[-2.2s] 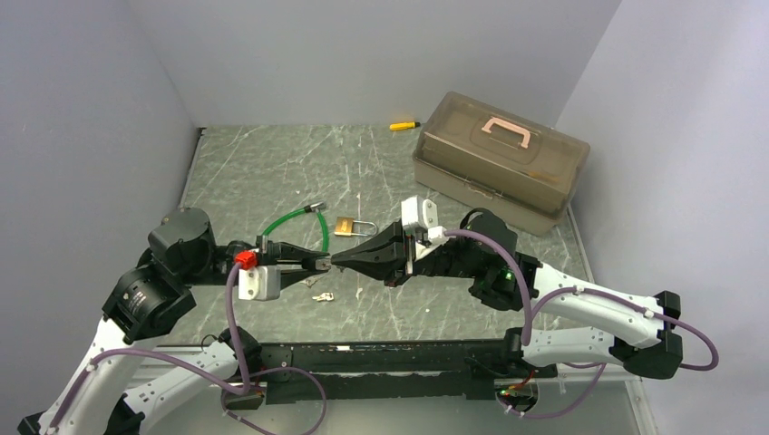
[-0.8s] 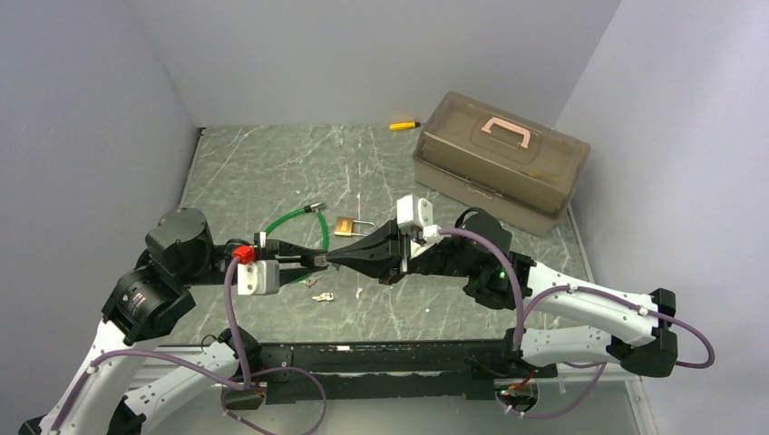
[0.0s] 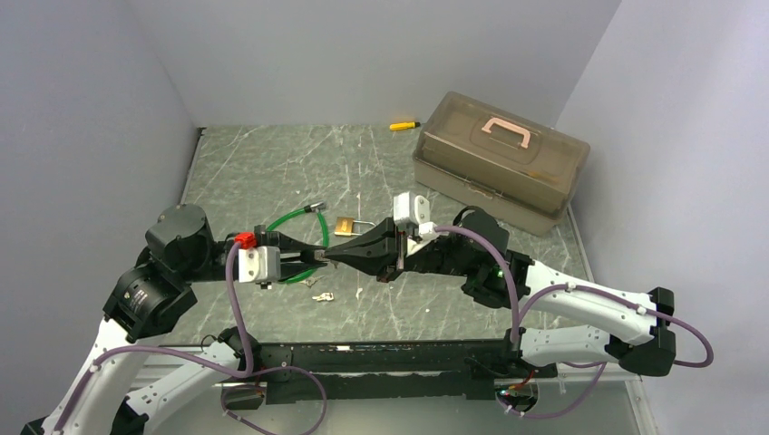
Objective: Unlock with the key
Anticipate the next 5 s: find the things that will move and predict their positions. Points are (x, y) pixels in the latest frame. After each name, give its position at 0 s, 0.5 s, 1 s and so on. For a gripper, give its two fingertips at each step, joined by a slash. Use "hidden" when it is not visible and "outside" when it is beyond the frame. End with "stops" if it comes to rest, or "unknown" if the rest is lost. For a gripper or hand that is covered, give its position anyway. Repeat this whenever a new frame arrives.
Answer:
small silver key on a ring: (326, 256) (333, 248) (337, 244) (334, 249) (331, 254) (329, 259) (326, 263) stops
robot's left gripper: (328, 252)/(328, 262) (327, 252)/(327, 261) (335, 239)/(336, 247) (317, 275)/(317, 281) (313, 279)/(313, 286) (312, 278)/(312, 285) stops
robot's right gripper: (324, 253)/(324, 253) (336, 263)/(343, 223) (366, 240)/(381, 197) (371, 235)/(375, 216) (357, 259)/(351, 237) (343, 262)/(338, 247) (333, 265)/(330, 250) stops

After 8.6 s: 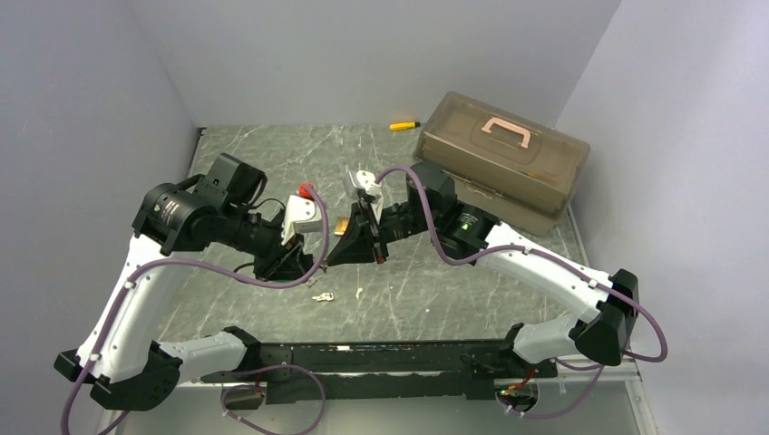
small silver key on a ring: (321, 267) (323, 260) (326, 253) (328, 246) (331, 239) (333, 232) (336, 225) (338, 218) (340, 210) (343, 203) (345, 196)
robot's left gripper: (308, 272)/(309, 279) (304, 267)/(304, 274) (303, 276)/(303, 283) (299, 273)/(300, 281) (299, 290)/(299, 297) (304, 273)/(304, 281) (305, 264)/(306, 271) (310, 250)/(311, 259) (313, 247)/(314, 255) (323, 220)/(324, 251) (298, 201)/(306, 239)
robot's right gripper: (326, 262)/(326, 262) (320, 260)/(320, 260) (318, 267)/(318, 267) (310, 268)/(310, 268) (295, 276)/(295, 275) (322, 266)/(320, 244) (317, 270)/(314, 238) (321, 275)/(321, 254) (314, 256)/(314, 255) (299, 232)/(299, 231) (312, 217)/(312, 217)

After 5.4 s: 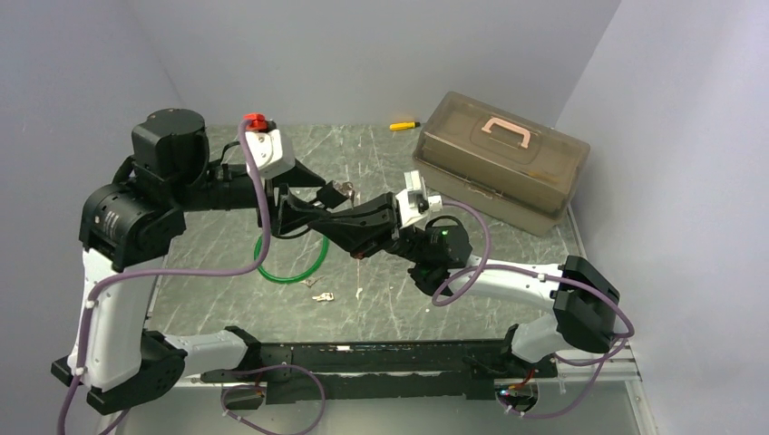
small silver key on a ring: (347, 191) (345, 198) (342, 204) (339, 210) (337, 217) (334, 223) (331, 230) (329, 236) (326, 243) (323, 249) (320, 256)
robot's left gripper: (324, 184)/(329, 213) (327, 195)/(329, 218) (326, 205)/(327, 216) (323, 208)/(325, 225) (321, 211)/(323, 224) (314, 207)/(316, 222) (316, 210)/(318, 220) (308, 240)/(309, 248) (293, 263)/(293, 271) stops
robot's right gripper: (309, 221)/(309, 221) (306, 224)/(306, 223) (296, 225)/(296, 225) (288, 231)/(288, 231) (287, 231)/(287, 230) (287, 229)/(287, 229) (286, 244)/(287, 223) (345, 255)/(358, 213) (359, 232)/(368, 215) (342, 250)/(344, 237) (326, 261)/(325, 251)

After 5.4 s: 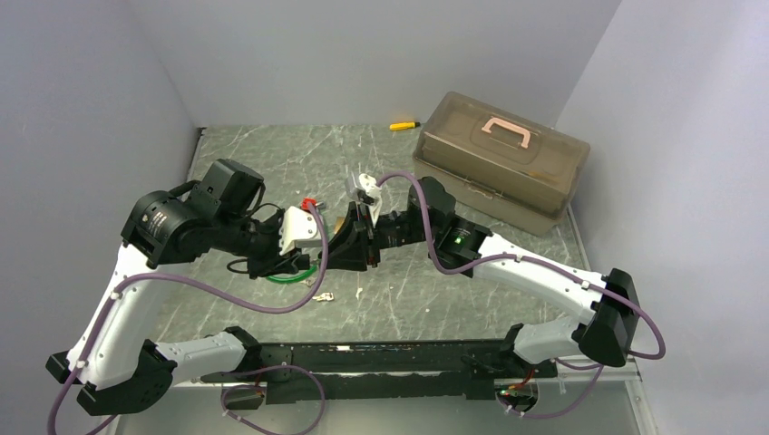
small silver key on a ring: (318, 261) (316, 260) (313, 259) (310, 257) (307, 256) (304, 255) (302, 254) (305, 253) (314, 253) (320, 255) (321, 261)
robot's left gripper: (298, 263)/(298, 271) (298, 263)/(299, 271) (298, 263)/(298, 271) (297, 261)/(297, 270) (291, 259)/(291, 267) (285, 259)/(286, 268) (282, 246)/(283, 256) (285, 237)/(286, 246) (297, 246)/(298, 255) (303, 251)/(304, 260) (304, 256)/(305, 266)
robot's right gripper: (319, 264)/(318, 256) (317, 257)/(317, 253) (315, 259)/(315, 258) (313, 259)/(313, 259) (304, 259)/(304, 259) (301, 259)/(301, 259) (298, 248)/(298, 248) (304, 245)/(306, 238) (335, 232)/(338, 213) (347, 237)/(363, 201) (354, 243)/(374, 216)

